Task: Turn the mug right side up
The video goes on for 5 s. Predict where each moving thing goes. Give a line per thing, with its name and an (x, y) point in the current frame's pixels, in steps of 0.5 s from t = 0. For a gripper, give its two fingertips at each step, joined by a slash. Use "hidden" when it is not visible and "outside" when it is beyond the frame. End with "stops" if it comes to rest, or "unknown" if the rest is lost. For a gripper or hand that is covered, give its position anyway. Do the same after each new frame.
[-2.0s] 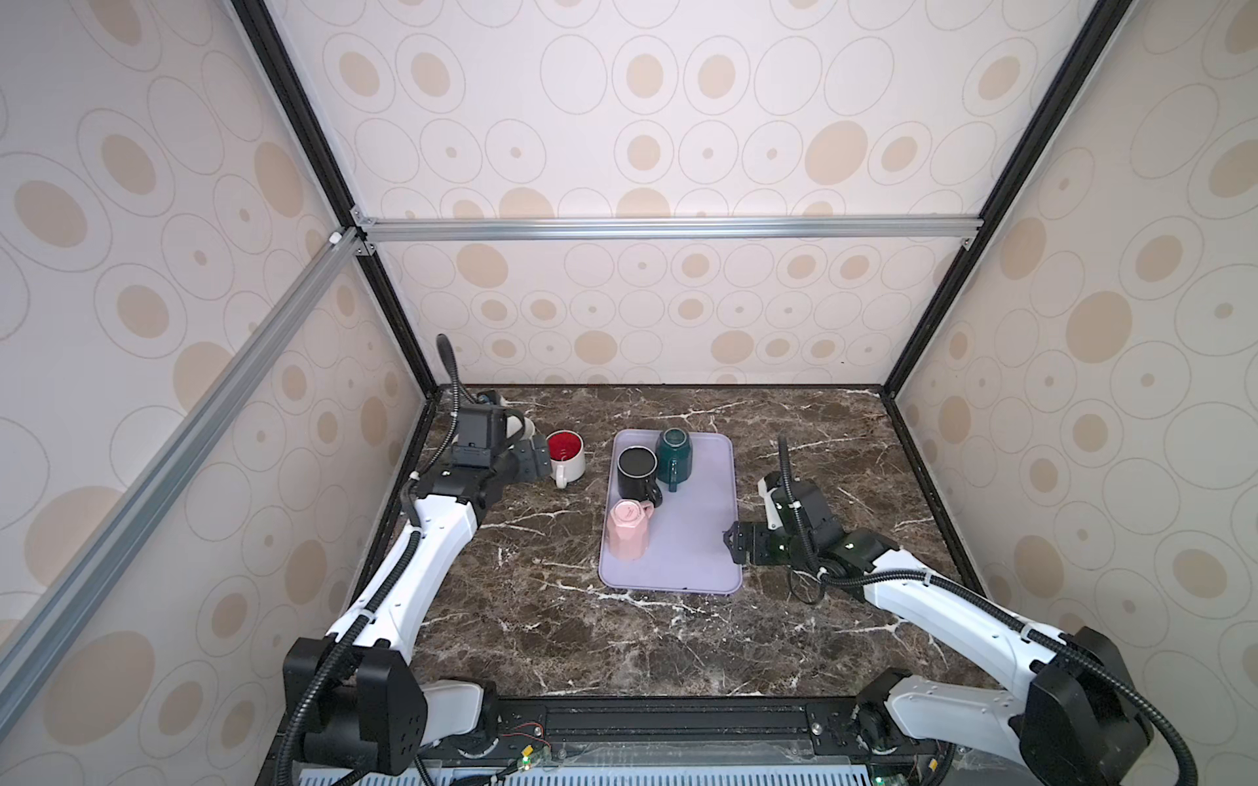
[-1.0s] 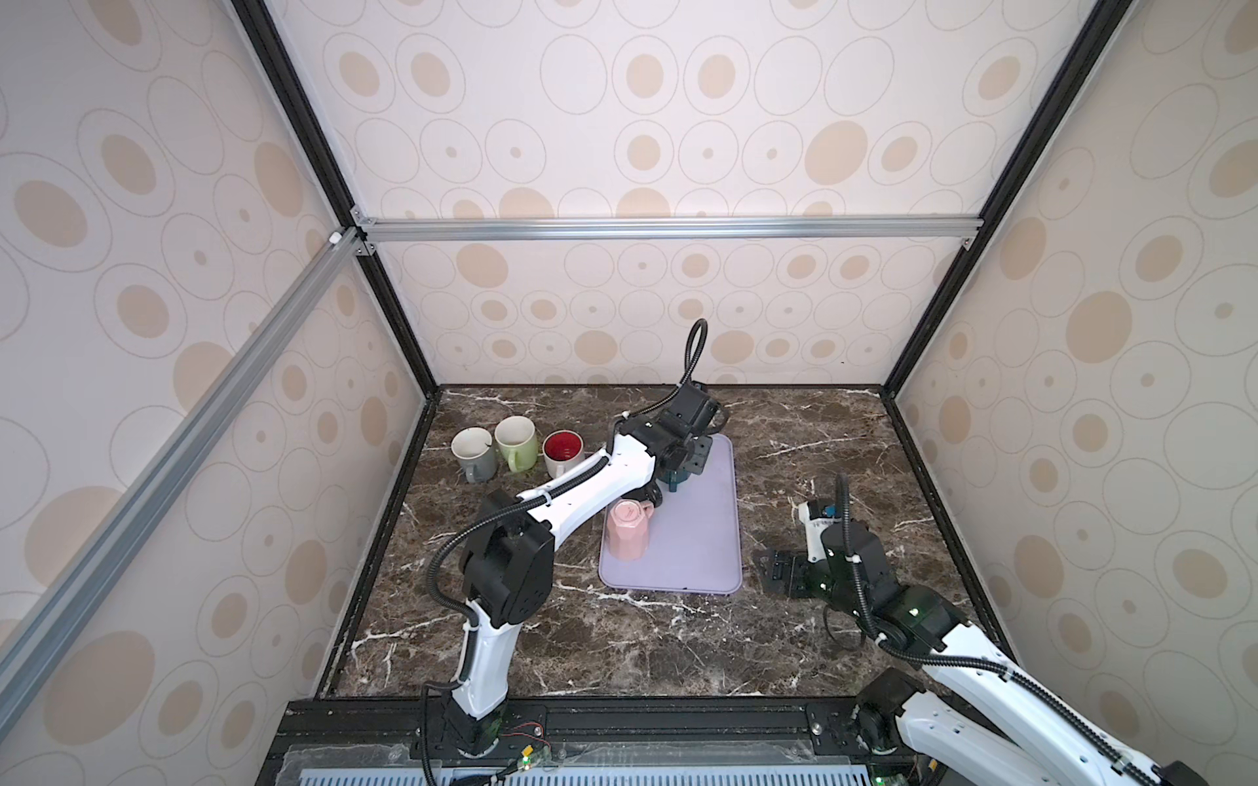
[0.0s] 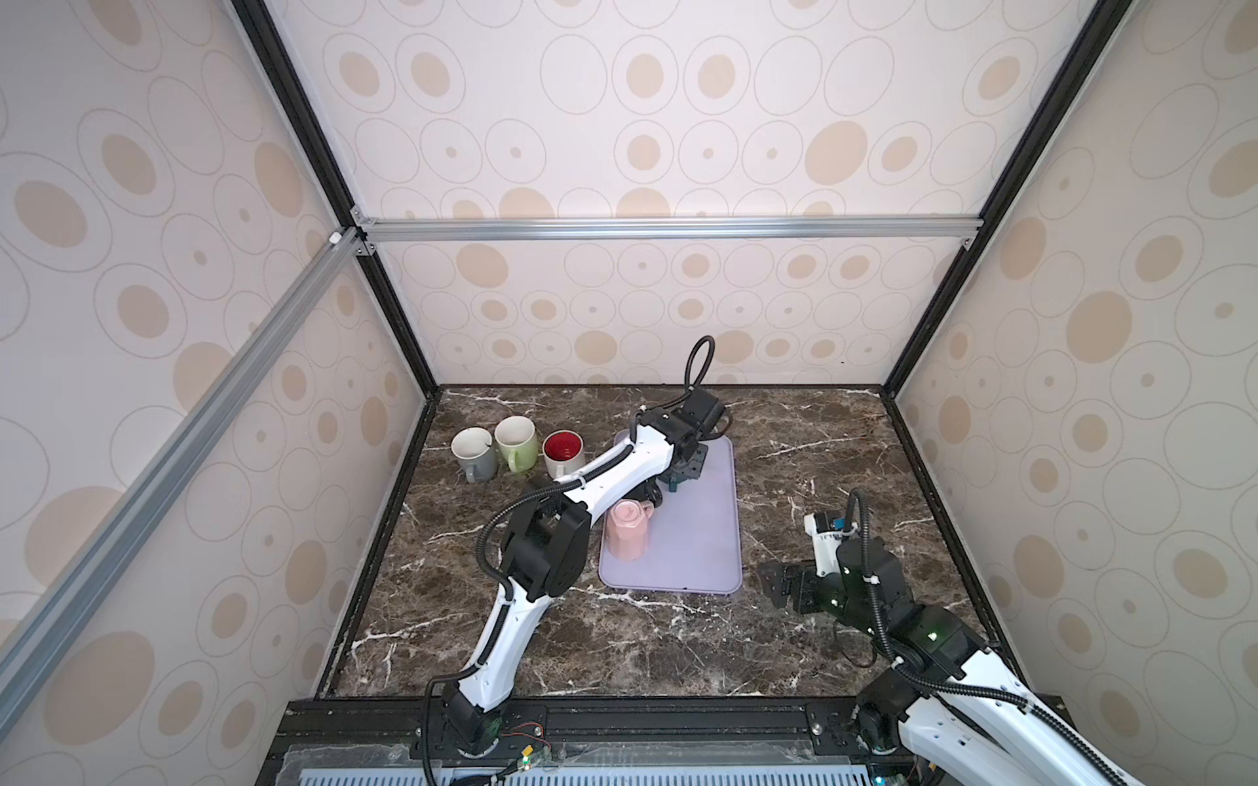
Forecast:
teal mug: (674, 458) (674, 458) (674, 458) hidden hidden (705, 438) (698, 430) (696, 427) (697, 424) stops
robot's left gripper: (665, 456)/(683, 462) (659, 466)/(674, 470) (660, 465)/(666, 467) (663, 460)/(669, 462) (680, 466)/(687, 467) (689, 452)/(696, 453) (682, 450)/(688, 450) (690, 450)/(696, 449) stops
robot's right gripper: (759, 567)/(798, 564) (757, 568)/(797, 566) (755, 566)/(794, 566) (750, 564)/(789, 566) (741, 563)/(776, 566) (730, 547)/(759, 554) (724, 526)/(746, 536) (721, 513)/(737, 524) (711, 494)/(725, 503) (714, 473)/(724, 481) (707, 457)/(711, 462)

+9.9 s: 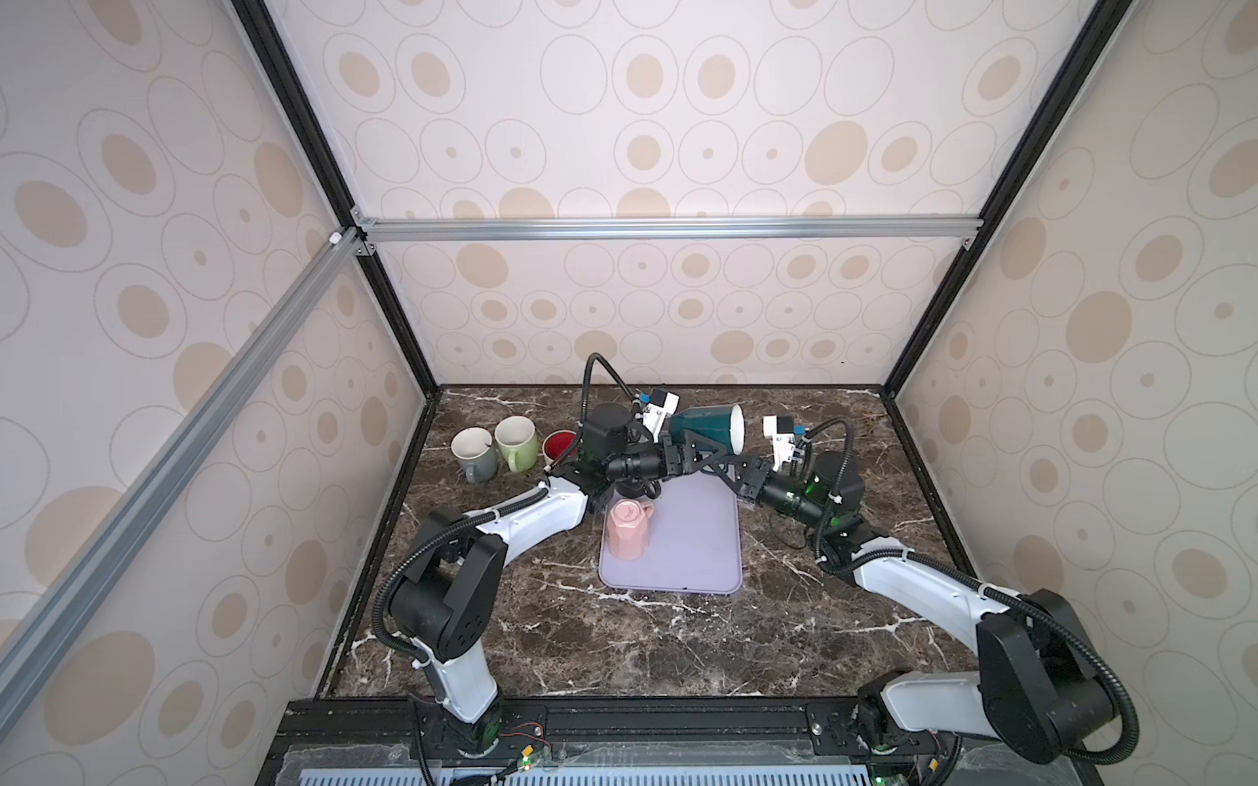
teal mug: (708, 430) (727, 440) (747, 452) (788, 437) (817, 438) (823, 445) stops
robot's left gripper: (701, 457)/(724, 449) (696, 456)/(719, 447) (683, 441)/(711, 436) (649, 450)/(684, 447) (621, 497)/(658, 495) (612, 514)/(650, 513) (600, 507)/(640, 508) (599, 507)/(640, 509) (598, 509)/(639, 511) (595, 521)/(637, 521) (570, 554)/(611, 549)
robot's right gripper: (710, 462)/(712, 463) (727, 467)/(730, 468) (744, 475)/(748, 477) (783, 455)/(790, 457) (817, 459)/(824, 462) (823, 463)/(830, 464) (820, 463)/(827, 464) (818, 460)/(825, 461) (806, 444)/(846, 454) (803, 464)/(845, 476) (735, 528)/(769, 533)

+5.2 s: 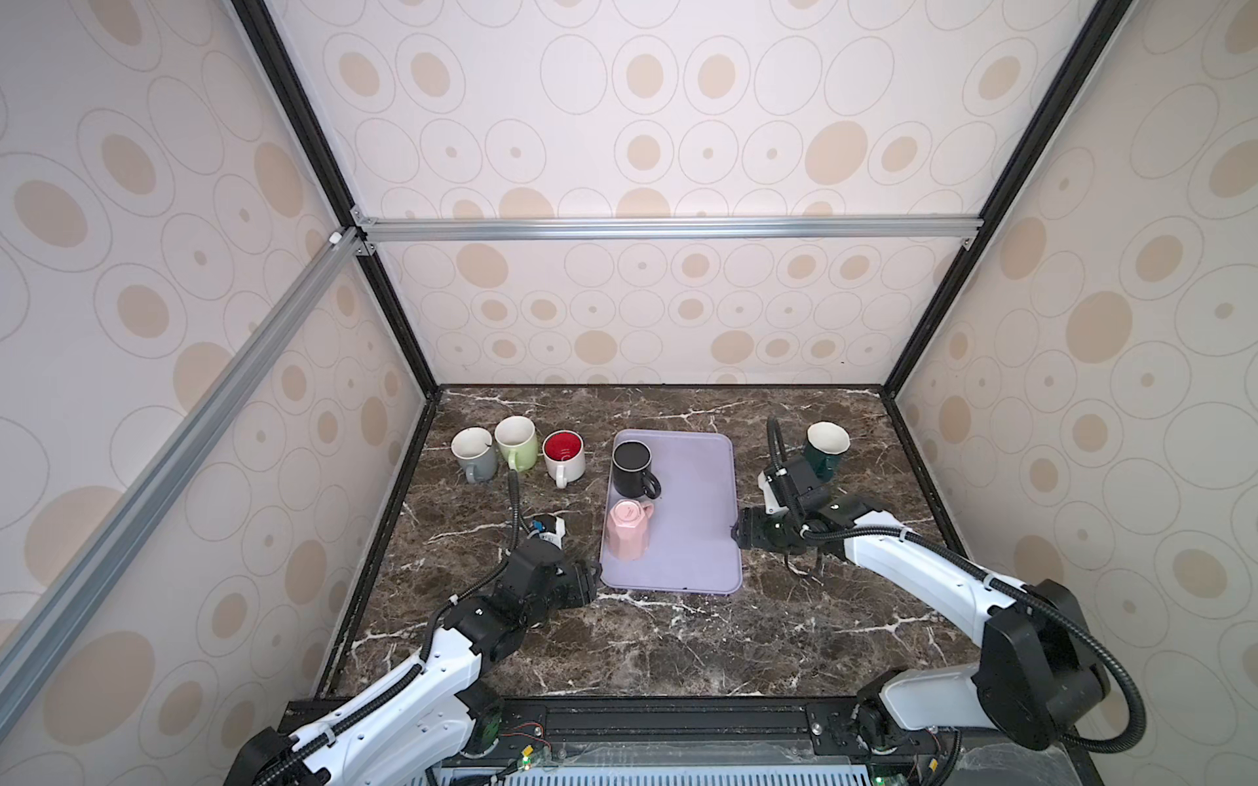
black mug: (633, 472) (633, 472) (633, 472) (635, 470) (640, 464) (644, 459) (650, 454) (664, 452) stops
pink mug: (629, 527) (629, 527) (629, 527) (631, 527) (632, 520) (632, 513) (633, 506) stops
robot's left gripper: (571, 572)/(600, 568) (580, 584)/(600, 580) (589, 574)/(606, 571) (590, 565)/(603, 563) (600, 553)/(603, 552) (598, 537)/(600, 537) (598, 523)/(600, 523) (600, 509)/(602, 509) (569, 498)/(601, 489) (560, 541)/(593, 527) (573, 560)/(591, 551)
robot's right gripper: (731, 531)/(762, 536) (722, 511)/(746, 516) (733, 505)/(746, 507) (734, 500)/(737, 500) (734, 500)/(735, 500) (736, 500)/(736, 500) (740, 506)/(741, 507) (745, 520)/(745, 521) (730, 525)/(755, 539) (734, 510)/(771, 523) (744, 518)/(784, 530)

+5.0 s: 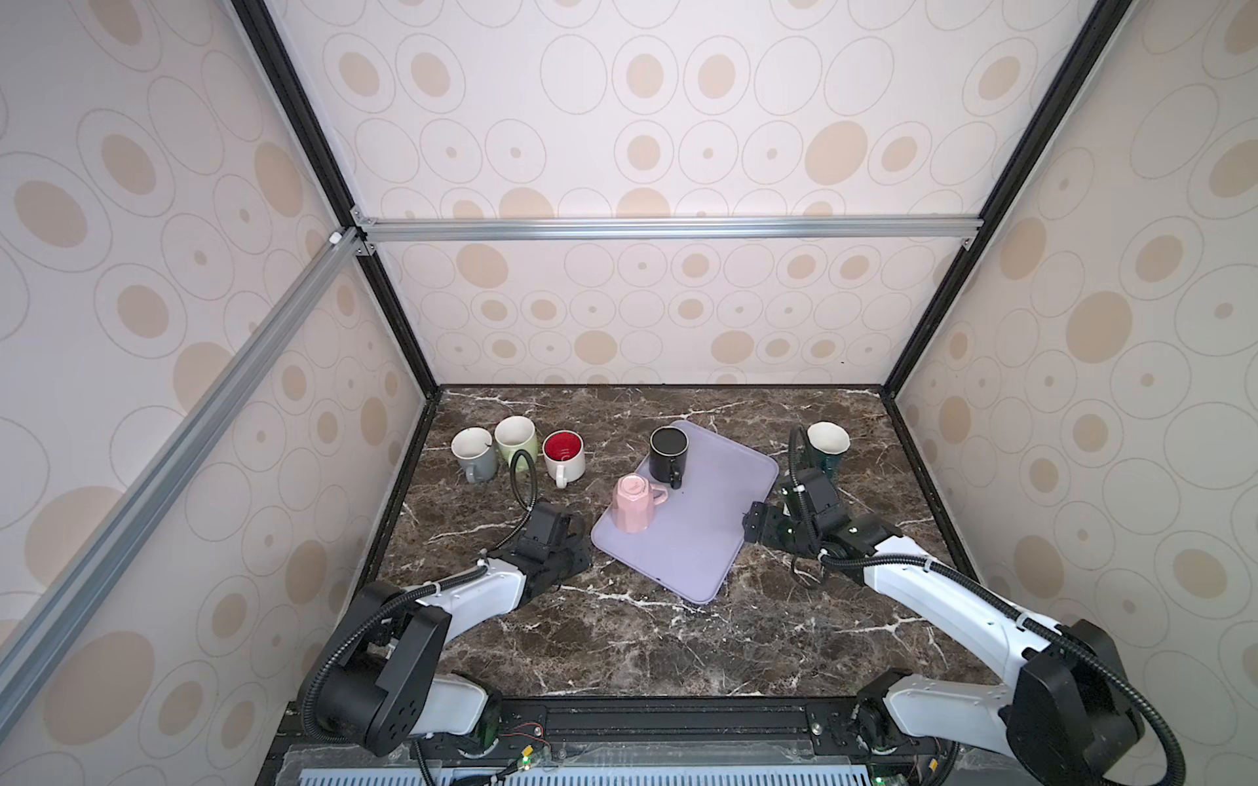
lavender tray: (686, 509) (686, 509) (686, 509) (682, 500) (678, 489) (674, 477) (674, 477) (674, 477) (674, 477) (674, 477) (682, 485)
black mug: (668, 456) (668, 456) (668, 456) (667, 446) (665, 436) stops
pink mug: (635, 503) (635, 503) (635, 503) (631, 490) (627, 477) (623, 466) (623, 466) (623, 466) (623, 466) (623, 466) (631, 479)
robot's left gripper: (573, 560)/(591, 551) (581, 549)/(596, 541) (588, 534)/(592, 532) (587, 521)/(590, 520) (575, 498)/(578, 498) (562, 488)/(589, 480) (565, 480)/(608, 469) (550, 485)/(599, 472) (550, 495)/(599, 484) stops
robot's right gripper: (744, 518)/(784, 530) (756, 533)/(797, 545) (758, 537)/(799, 549) (761, 541)/(803, 552) (750, 542)/(792, 549) (743, 543)/(784, 550) (720, 515)/(748, 526) (730, 490)/(751, 499) (739, 474)/(755, 482) (741, 477)/(750, 481) (749, 479)/(749, 479)

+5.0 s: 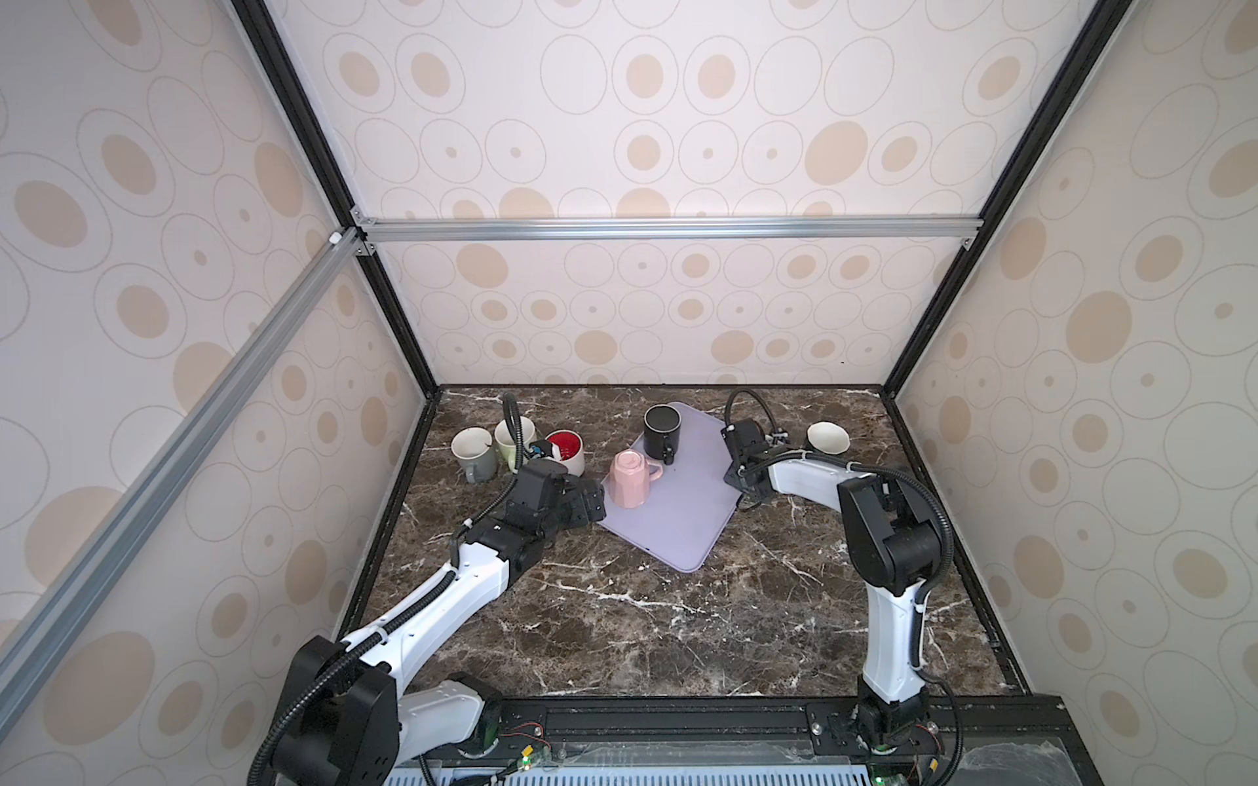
lavender tray: (682, 485) (682, 503) (668, 521) (658, 528) stops
black mug: (662, 434) (674, 446) (666, 464) (655, 469) stops
pink mug: (631, 479) (633, 487) (620, 503) (607, 509) stops
robot's left gripper: (552, 500)/(600, 489) (555, 500)/(602, 489) (556, 497)/(602, 486) (560, 499)/(606, 489) (582, 496)/(627, 490) (607, 467)/(656, 473) (636, 473)/(682, 487) (643, 470)/(678, 483) (643, 475)/(672, 486) (643, 477)/(665, 486) (641, 488)/(656, 493)
robot's right gripper: (749, 479)/(749, 479) (753, 507)/(753, 507) (738, 540)/(738, 540) (701, 532)/(721, 559) (696, 510)/(740, 534) (726, 572)/(765, 571) (723, 584)/(759, 576) (728, 577)/(767, 574) (734, 576)/(773, 577) (742, 579)/(780, 582) (747, 580)/(784, 584)

